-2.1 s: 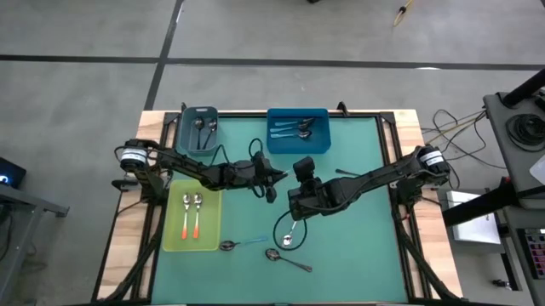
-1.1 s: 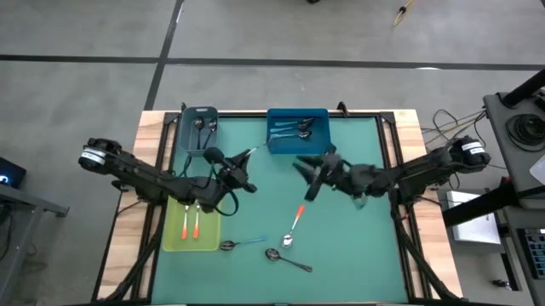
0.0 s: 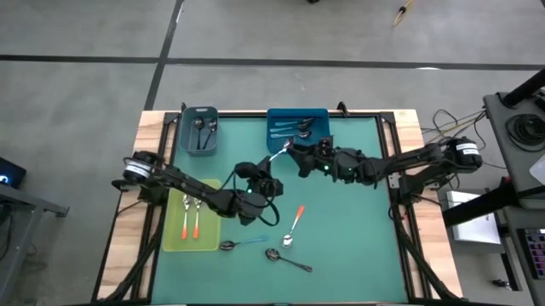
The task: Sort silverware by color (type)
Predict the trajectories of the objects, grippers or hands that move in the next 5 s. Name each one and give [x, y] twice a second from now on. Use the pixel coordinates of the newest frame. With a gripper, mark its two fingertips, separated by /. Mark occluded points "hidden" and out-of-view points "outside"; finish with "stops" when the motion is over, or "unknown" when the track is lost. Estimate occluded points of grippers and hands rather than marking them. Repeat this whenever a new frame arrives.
orange-handled spoon: [278, 154] [278, 155] [278, 156] [279, 156] [291, 165] [287, 178] [278, 180] [277, 181] [276, 181] [261, 183] [236, 187]
robot's left gripper: [269, 156]/[269, 156] [270, 158]/[270, 158] [270, 158]/[270, 158] [269, 158]/[276, 165] [271, 168]/[275, 178] [267, 189]/[267, 198] [273, 180]/[275, 188] [281, 179]/[282, 185] [281, 181]/[281, 181] [272, 183]/[272, 183] [235, 195]/[235, 195]
robot's right gripper: [287, 148]/[291, 145] [281, 147]/[284, 144] [283, 144]/[283, 144] [286, 142]/[286, 142] [303, 147]/[303, 147] [282, 168]/[282, 167] [278, 168]/[278, 168] [278, 169]/[278, 168] [278, 171]/[279, 168] [279, 170]/[281, 163] [284, 163]/[287, 156]

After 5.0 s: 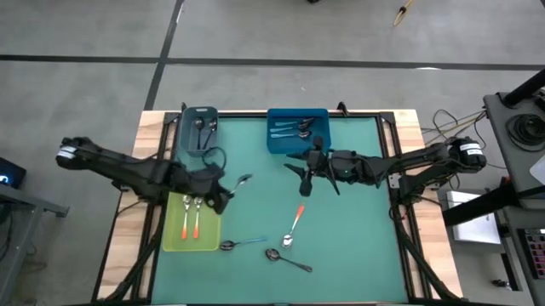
orange-handled spoon: [236, 187] [210, 197] [201, 201] hidden hidden hidden [211, 218] stops
robot's left gripper: [235, 195]/[235, 195] [205, 212]/[205, 212] [201, 212]/[201, 212] [205, 214]/[205, 214] [210, 215]/[210, 215] [209, 216]/[210, 216] [207, 215]/[210, 216] [219, 206]/[221, 208] [229, 187]/[230, 190] [231, 170]/[231, 173] [230, 155]/[231, 158]
robot's right gripper: [284, 163]/[287, 156] [290, 152]/[292, 146] [294, 151]/[296, 144] [293, 151]/[296, 144] [293, 150]/[296, 144] [293, 150]/[296, 144] [293, 151]/[296, 144] [293, 151]/[296, 145] [293, 153]/[295, 147] [303, 160]/[305, 156] [335, 167]/[338, 164]

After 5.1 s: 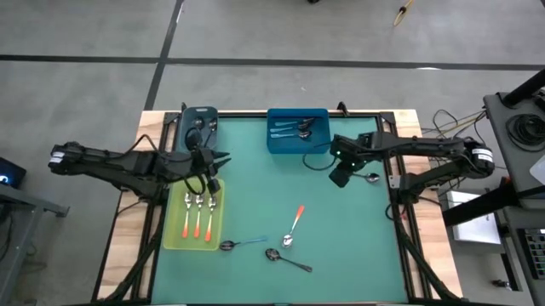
black spoon: [358, 175] [358, 175] [355, 177] [351, 179] [348, 181] [346, 183] [344, 184] [341, 186] [338, 186] [325, 183] [308, 178]
robot's left gripper: [229, 154]/[231, 157] [230, 155]/[232, 158] [231, 155]/[232, 158] [231, 155]/[232, 158] [237, 170]/[238, 173] [246, 174]/[246, 177] [254, 175]/[254, 178] [255, 175]/[255, 178] [255, 174]/[256, 177] [258, 173]/[259, 178] [268, 173]/[271, 182]
robot's right gripper: [340, 170]/[342, 167] [347, 176]/[351, 172] [349, 176]/[352, 170] [349, 176]/[349, 175] [337, 179]/[337, 178] [324, 180]/[324, 179] [332, 186]/[334, 182] [334, 189]/[338, 183] [332, 187]/[332, 187] [322, 185]/[322, 185] [307, 179]/[307, 179]

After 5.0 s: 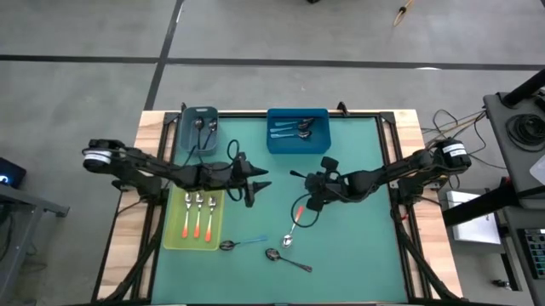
black spoon: [308, 178] [294, 173] [290, 171] [291, 170] [291, 169] [281, 160] [271, 152] [272, 152] [275, 153] [278, 155] [282, 157]
robot's left gripper: [268, 173]/[271, 182] [275, 170]/[278, 179] [278, 167]/[280, 176] [285, 166]/[287, 172] [285, 167]/[285, 167] [276, 159]/[276, 159] [255, 150]/[255, 150] [257, 149]/[257, 149] [259, 150]/[259, 150] [263, 151]/[263, 151] [267, 155]/[267, 157]
robot's right gripper: [307, 179]/[307, 179] [293, 172]/[293, 172] [289, 170]/[289, 170] [289, 170]/[289, 170] [288, 171]/[289, 169] [291, 167]/[294, 160] [289, 171]/[291, 165] [288, 170]/[293, 159] [288, 161]/[293, 150] [289, 153]/[290, 152] [295, 154]/[295, 154]

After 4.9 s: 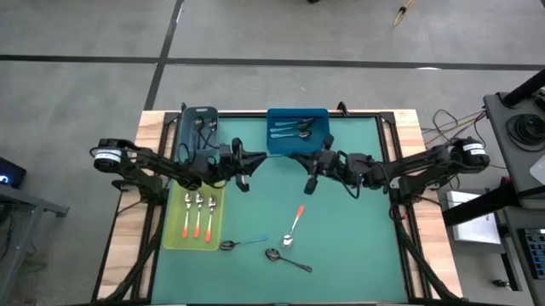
black spoon: [280, 156] [290, 157] [301, 153] [299, 153] [296, 154] [294, 154] [292, 154] [291, 154] [280, 150] [253, 139] [216, 117]
robot's left gripper: [266, 154]/[266, 155] [267, 152]/[270, 160] [268, 150]/[274, 160] [278, 149]/[283, 159] [289, 153]/[294, 163] [289, 151]/[295, 161] [290, 151]/[294, 158] [291, 155]/[291, 155] [288, 153]/[288, 153] [263, 139]/[263, 139] [219, 110]/[219, 110]
robot's right gripper: [292, 154]/[292, 153] [309, 154]/[309, 154] [318, 149]/[318, 149] [306, 149]/[306, 149] [297, 151]/[297, 151] [295, 153]/[295, 153] [293, 154]/[293, 154] [292, 154]/[293, 153] [292, 151]/[296, 145] [297, 151]/[301, 144] [299, 152]/[303, 145]

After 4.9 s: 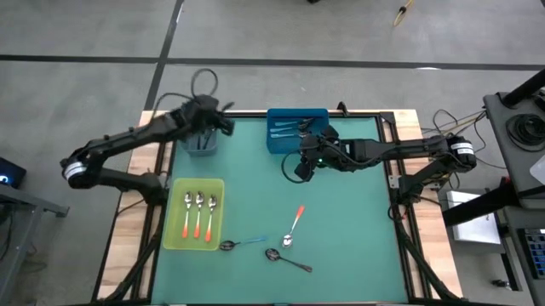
black spoon: [218, 117] [209, 116] [202, 125] [199, 129] [199, 131] stops
robot's left gripper: [225, 114]/[225, 114] [211, 113]/[211, 113] [204, 120]/[204, 120] [200, 124]/[200, 124] [200, 125]/[200, 125] [201, 128]/[201, 128] [200, 127]/[203, 127] [214, 127]/[218, 128] [241, 144]/[244, 148] [245, 154]/[247, 158] [246, 158]/[249, 162]
robot's right gripper: [299, 152]/[303, 145] [300, 152]/[304, 146] [300, 152]/[304, 146] [300, 152]/[304, 146] [300, 152]/[304, 145] [300, 152]/[304, 145] [300, 153]/[305, 146] [301, 156]/[305, 150] [296, 190]/[297, 184] [300, 214]/[297, 208] [293, 229]/[289, 223]

